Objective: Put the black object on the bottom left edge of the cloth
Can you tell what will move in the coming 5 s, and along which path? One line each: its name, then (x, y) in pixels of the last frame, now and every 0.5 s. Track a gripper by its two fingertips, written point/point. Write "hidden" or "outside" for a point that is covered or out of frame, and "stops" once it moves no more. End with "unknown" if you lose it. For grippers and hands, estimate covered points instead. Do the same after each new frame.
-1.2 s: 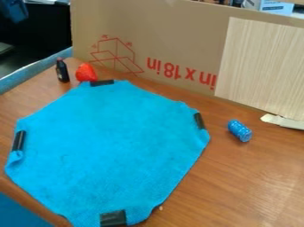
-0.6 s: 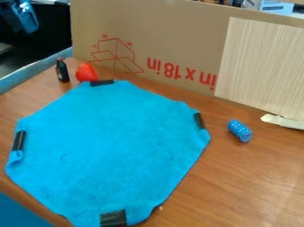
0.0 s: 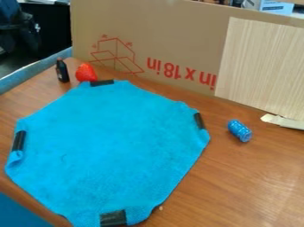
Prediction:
small black bottle: (62, 71) (62, 71) (62, 71) (62, 71) (62, 71) (62, 71) (62, 71) (58, 62) (54, 53) (45, 58) (35, 82)
black robot gripper: (10, 52)/(36, 49) (22, 53)/(49, 45) (35, 65)/(61, 55) (39, 70)/(65, 59) (41, 66)/(66, 54) (44, 66)/(69, 54) (46, 72)/(70, 60) (47, 63)/(64, 54) (49, 54)/(57, 48) (38, 60)/(48, 53) (25, 86)/(37, 77)

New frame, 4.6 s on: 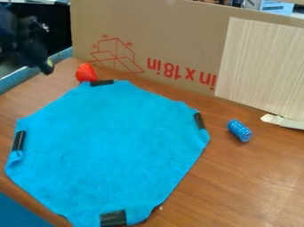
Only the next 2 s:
small black bottle: (43, 63) (33, 87) (31, 111) (38, 120) (44, 129)
black robot gripper: (35, 64)/(45, 57) (23, 91)/(35, 82) (21, 117)/(33, 105) (28, 125)/(40, 114) (35, 134)/(47, 123)

